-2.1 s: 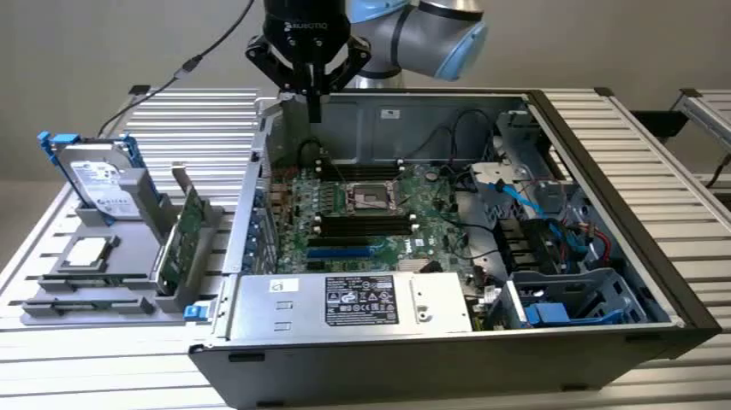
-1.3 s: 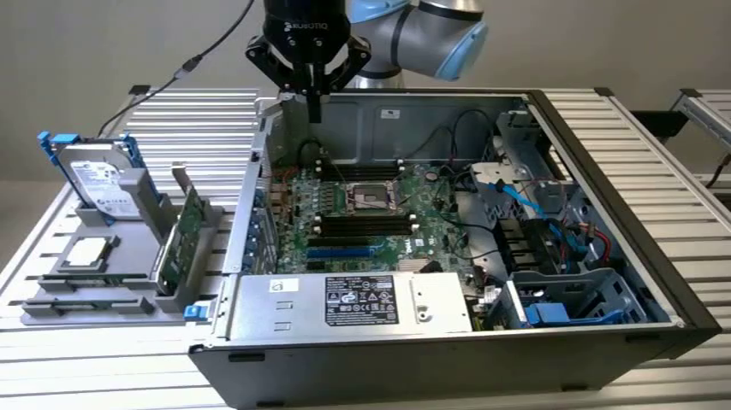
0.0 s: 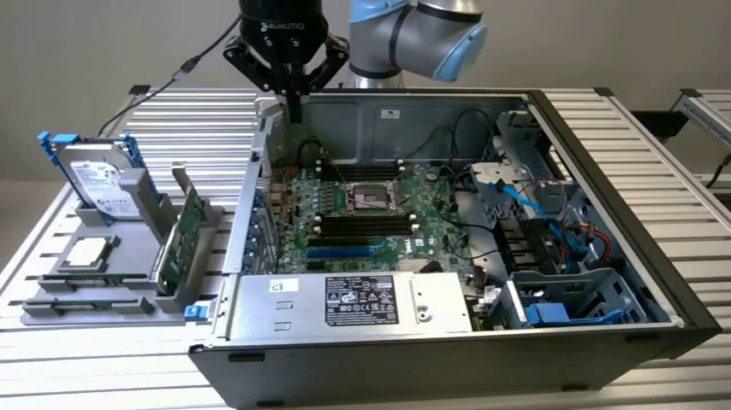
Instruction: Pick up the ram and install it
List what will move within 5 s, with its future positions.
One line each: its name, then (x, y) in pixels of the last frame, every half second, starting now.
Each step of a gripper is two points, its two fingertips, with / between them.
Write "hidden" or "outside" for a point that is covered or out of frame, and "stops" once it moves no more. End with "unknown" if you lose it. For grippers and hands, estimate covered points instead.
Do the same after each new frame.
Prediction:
gripper: (295, 117)/(294, 117) (276, 118)/(275, 118) (256, 119)/(256, 119) (237, 120)/(236, 120) (218, 122)/(217, 122) (199, 125)/(198, 125) (181, 130)/(180, 130) (163, 137)/(162, 137) (145, 143)/(144, 143) (130, 148)/(130, 148) (114, 155)/(114, 155)

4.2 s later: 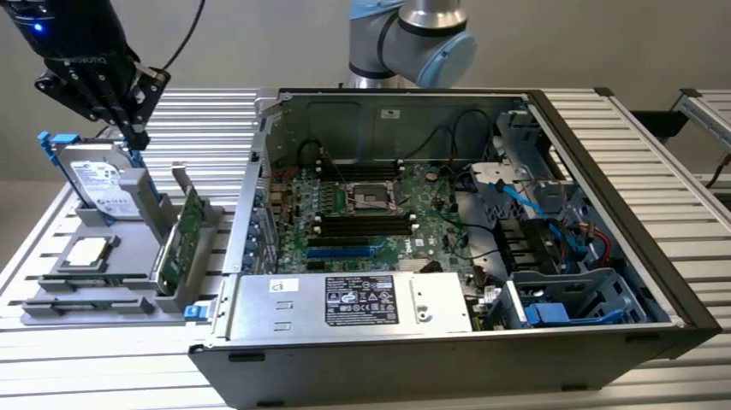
gripper: (139, 145)/(138, 145) (125, 151)/(124, 151) (107, 159)/(106, 159) (90, 173)/(90, 173) (74, 186)/(73, 186) (58, 199)/(57, 199) (43, 210)/(42, 210) (32, 219)/(31, 219) (35, 219)/(28, 219) (44, 220)/(18, 219) (44, 220)/(18, 220)

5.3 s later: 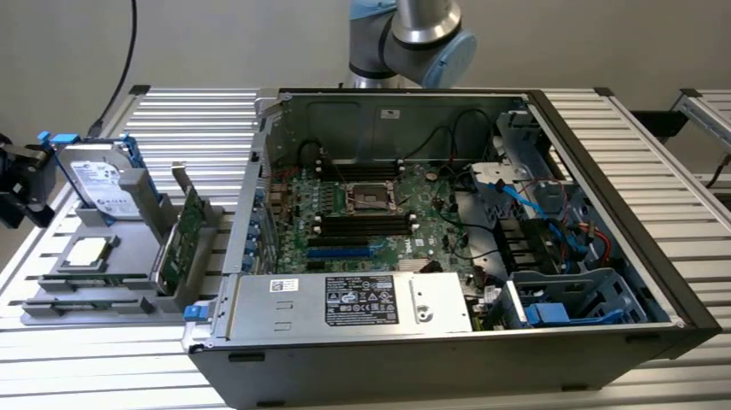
gripper: (45, 221)/(18, 222) (46, 223)/(18, 225) (47, 224)/(19, 229) (49, 226)/(20, 232) (49, 227)/(20, 235) (50, 229)/(21, 238) (51, 230)/(22, 241) (51, 231)/(23, 244) (52, 233)/(25, 246) (52, 234)/(26, 249) (53, 236)/(28, 251)

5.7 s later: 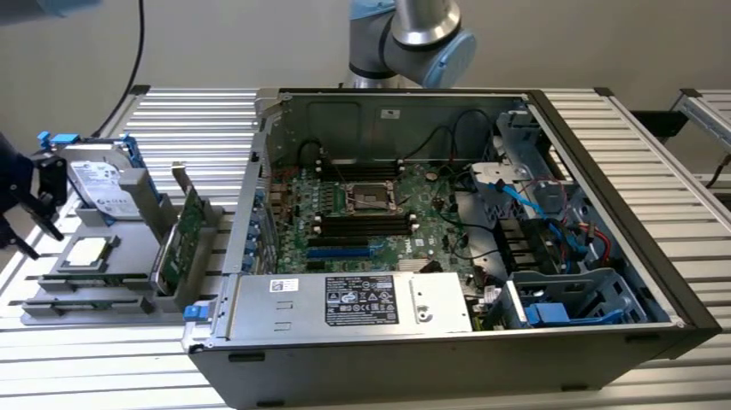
gripper: (53, 238)/(31, 255) (54, 241)/(33, 259) (54, 244)/(36, 262) (57, 246)/(40, 265) (58, 249)/(43, 268) (59, 254)/(46, 273) (61, 259)/(49, 279) (62, 266)/(51, 286) (64, 272)/(52, 292) (66, 275)/(54, 295) (69, 279)/(58, 299)

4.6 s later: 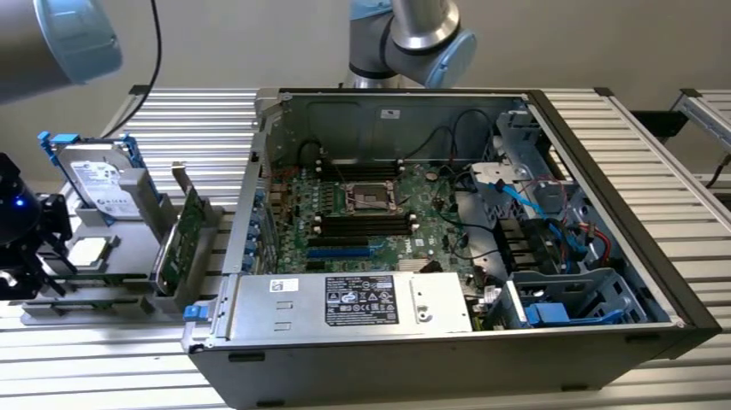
gripper: (66, 276)/(55, 296) (69, 280)/(59, 300) (72, 285)/(61, 305) (78, 287)/(67, 308) (87, 289)/(78, 310) (92, 293)/(83, 313) stops

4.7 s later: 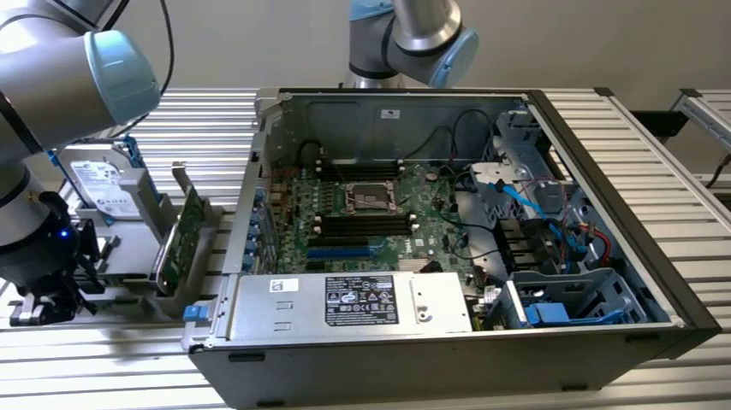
green RAM stick: (83, 305) (83, 305) (83, 305) (83, 305) (83, 304) (80, 300) (74, 294) (71, 289) (71, 282) (73, 274) (73, 267)
gripper: (94, 295)/(86, 315) (93, 295)/(86, 314) (90, 303)/(89, 307) (90, 304)/(89, 306) (90, 304)/(89, 306) (88, 301)/(87, 303) (82, 294)/(81, 297) (77, 288)/(77, 290) (75, 281)/(75, 283) (79, 273)/(78, 276) (87, 268)/(86, 270)

